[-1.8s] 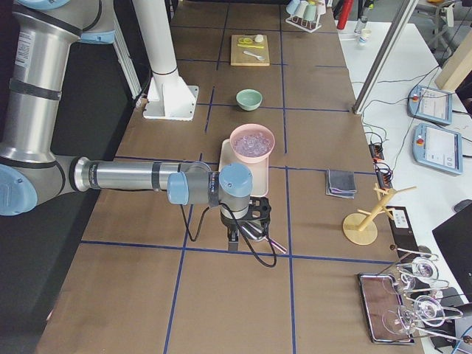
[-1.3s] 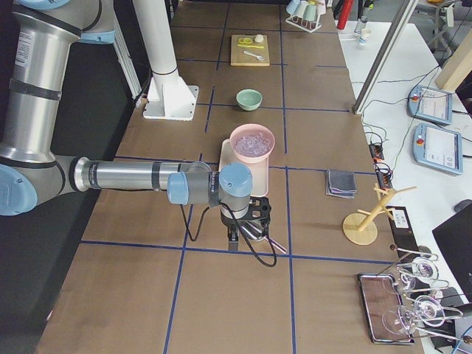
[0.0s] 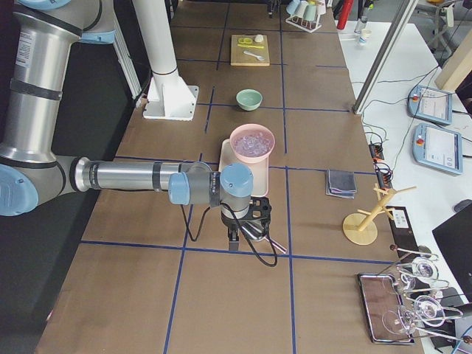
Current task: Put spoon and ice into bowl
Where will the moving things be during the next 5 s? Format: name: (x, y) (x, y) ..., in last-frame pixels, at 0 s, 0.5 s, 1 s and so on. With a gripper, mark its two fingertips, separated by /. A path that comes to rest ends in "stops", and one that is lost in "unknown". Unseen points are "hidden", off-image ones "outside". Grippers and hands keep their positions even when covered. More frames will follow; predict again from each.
white spoon: (254, 55) (254, 55) (254, 55) (254, 55) (254, 55) (254, 55) (254, 56) (254, 56) (254, 57) (251, 71) (247, 91)
robot's left gripper: (276, 12)/(271, 17) (271, 29)/(264, 33) (266, 42)/(258, 47) (263, 46)/(255, 51) (261, 50)/(253, 56) (259, 53)/(252, 58) (257, 56)/(254, 58) (256, 56)/(255, 57) (256, 55)/(255, 56) (250, 70)/(249, 71) (251, 90)/(250, 91)

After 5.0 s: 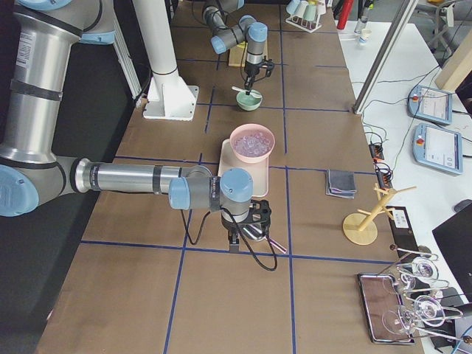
robot's left gripper: (250, 91)/(250, 92) (249, 93)/(249, 94) (249, 91)/(247, 95) (249, 81)/(245, 90) (257, 59)/(252, 67) (271, 23)/(265, 30) outside/(267, 4) outside outside stops
robot's right gripper: (233, 223)/(233, 248) (233, 223)/(234, 248) (233, 223)/(233, 248) (237, 220)/(238, 245) (246, 214)/(248, 238) (245, 214)/(246, 239) (245, 213)/(246, 237) (246, 210)/(247, 234) (252, 192)/(254, 216) (259, 153)/(263, 174) (257, 131)/(261, 148)

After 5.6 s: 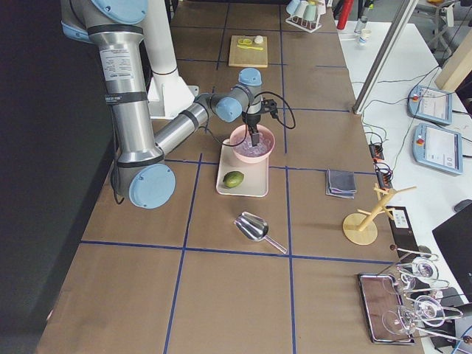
clear ice cube: (251, 148) (251, 148) (251, 147) (250, 145) (252, 134) (254, 118) (254, 108) (250, 105) (247, 102) stops
robot's right gripper: (250, 131)/(254, 146) (248, 136)/(252, 150) (246, 138)/(251, 150) (248, 143)/(249, 147) (253, 131)/(254, 135) (256, 113)/(256, 117) (256, 98)/(255, 101) (250, 97)/(249, 100) (248, 97)/(246, 100) stops

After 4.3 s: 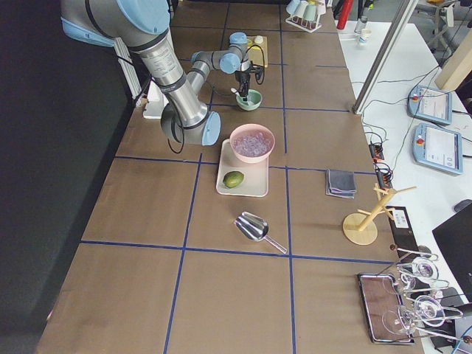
robot's right gripper: (246, 98)/(245, 101) (247, 97)/(245, 101) (249, 91)/(246, 101) (262, 94)/(259, 106) (277, 114)/(278, 128) (272, 158)/(278, 176) (249, 204)/(256, 226) (227, 216)/(230, 242) stops

